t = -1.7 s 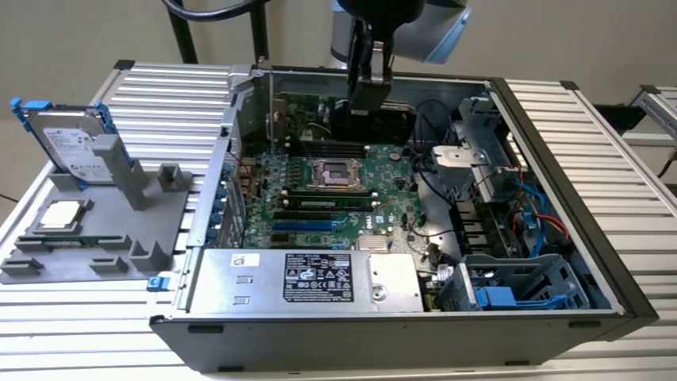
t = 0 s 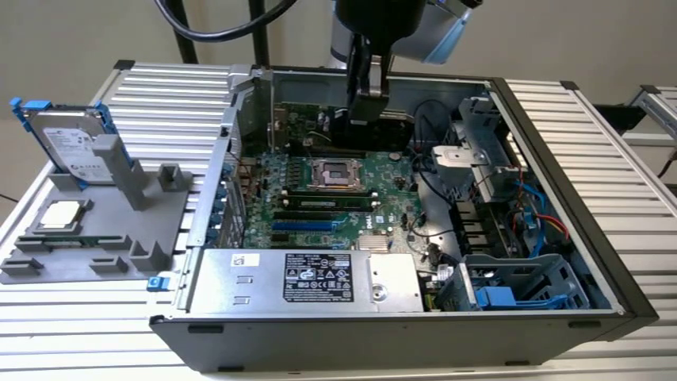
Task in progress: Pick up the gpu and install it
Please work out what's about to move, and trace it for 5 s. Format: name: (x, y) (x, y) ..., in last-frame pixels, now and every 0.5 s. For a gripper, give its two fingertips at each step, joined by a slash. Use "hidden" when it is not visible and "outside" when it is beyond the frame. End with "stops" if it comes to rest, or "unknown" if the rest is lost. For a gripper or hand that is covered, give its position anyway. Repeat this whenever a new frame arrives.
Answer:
graphics card: (340, 127) (340, 129) (340, 131) (339, 133) (339, 134) (338, 135) (338, 137) stops
gripper: (356, 129)/(356, 129) (356, 131)/(356, 131) (356, 133)/(356, 133) (356, 135)/(356, 135) (356, 137)/(356, 137) (355, 138)/(355, 138) (354, 139)/(354, 139) (353, 141)/(353, 141) stops

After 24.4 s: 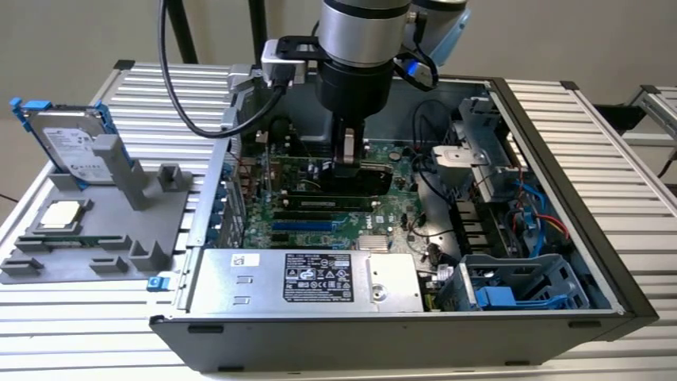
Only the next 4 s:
graphics card: (325, 177) (323, 179) (322, 180) (320, 182) (319, 184) (317, 186) (314, 188) (312, 190) (309, 193)
gripper: (342, 177)/(342, 177) (342, 178)/(342, 178) (342, 180)/(342, 180) (341, 183)/(341, 183) (337, 186)/(337, 186) (333, 188)/(333, 188) (331, 190)/(331, 190) (330, 192)/(330, 192) (327, 193)/(327, 193)

